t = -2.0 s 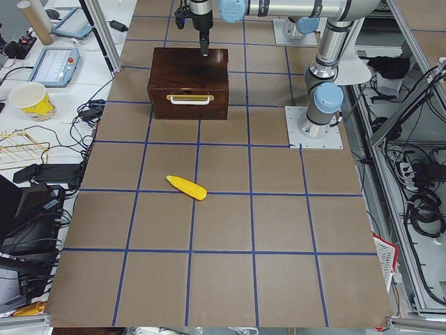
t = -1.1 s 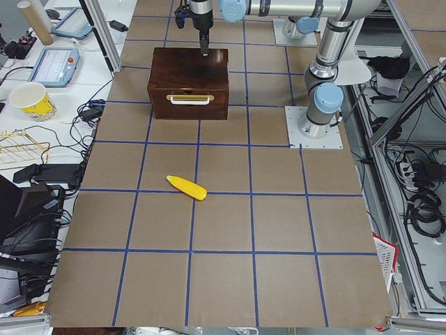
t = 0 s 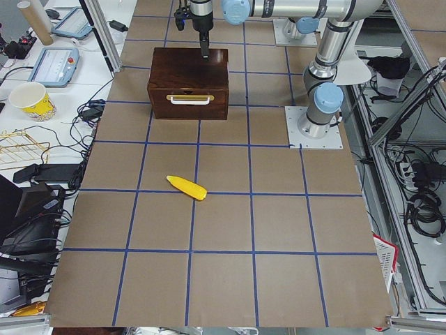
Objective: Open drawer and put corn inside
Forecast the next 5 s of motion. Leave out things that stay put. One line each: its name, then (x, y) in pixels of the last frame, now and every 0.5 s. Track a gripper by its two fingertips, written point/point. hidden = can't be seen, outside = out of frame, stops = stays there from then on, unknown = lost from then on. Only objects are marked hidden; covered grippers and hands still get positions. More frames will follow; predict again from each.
robot's left gripper: (206, 61)/(206, 47) (202, 67)/(201, 52) (197, 85)/(196, 68) (192, 108)/(195, 89) (189, 117)/(194, 98) (187, 121)/(190, 102) (186, 121)/(188, 102) (184, 119)/(185, 100) (184, 118)/(185, 100) (185, 120)/(186, 102) (185, 122)/(186, 104)

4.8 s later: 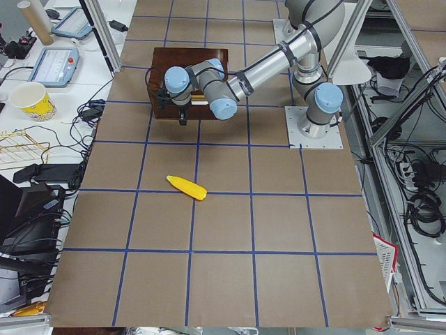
wooden drawer with white handle: (190, 91) (190, 92) (189, 94) (189, 96) (189, 98) (189, 100) (189, 102) (188, 106) (188, 110) (188, 112) (187, 114)
robot's left gripper: (185, 121)/(186, 103) (185, 123)/(186, 104) (184, 124)/(186, 106) (184, 127)/(186, 108) (183, 128)/(186, 110) (182, 132)/(186, 114) (181, 133)/(186, 115) (182, 140)/(187, 121) (180, 143)/(186, 124) (178, 144)/(184, 126) (177, 147)/(183, 128)

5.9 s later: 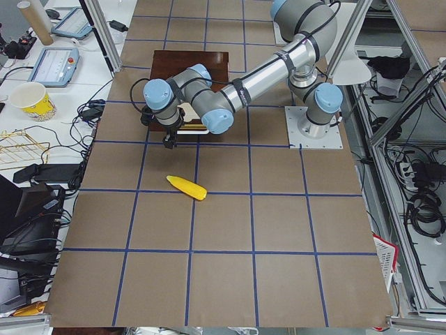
yellow corn cob: (187, 188) (187, 188) (187, 188) (187, 188) (187, 188) (187, 188) (187, 188) (179, 174) (174, 152) (176, 128) (178, 104)
robot's left gripper: (175, 145)/(182, 126) (175, 161)/(184, 141) (177, 181)/(189, 163) (180, 189)/(192, 172) (181, 192)/(193, 175) (183, 195)/(194, 179) (187, 193)/(192, 186) (178, 184)/(184, 176) (174, 149)/(177, 143) (175, 111)/(176, 106) (181, 105)/(182, 100)

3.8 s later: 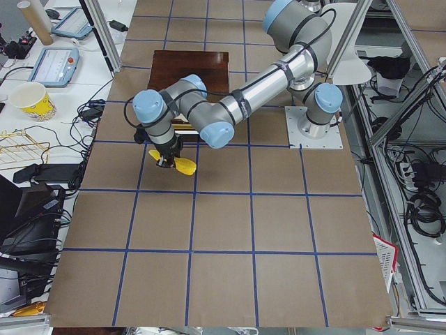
yellow corn cob: (174, 162) (175, 138) (177, 114) (179, 104) (182, 109) (184, 114) stops
robot's left gripper: (174, 167)/(179, 160) (173, 124)/(175, 118) (178, 105)/(179, 100) (185, 108)/(185, 103) (187, 111)/(187, 106) (185, 116)/(185, 104) (180, 115)/(180, 98) (173, 97)/(174, 80) (178, 68)/(178, 53) (189, 59)/(189, 46) (198, 54)/(200, 41)

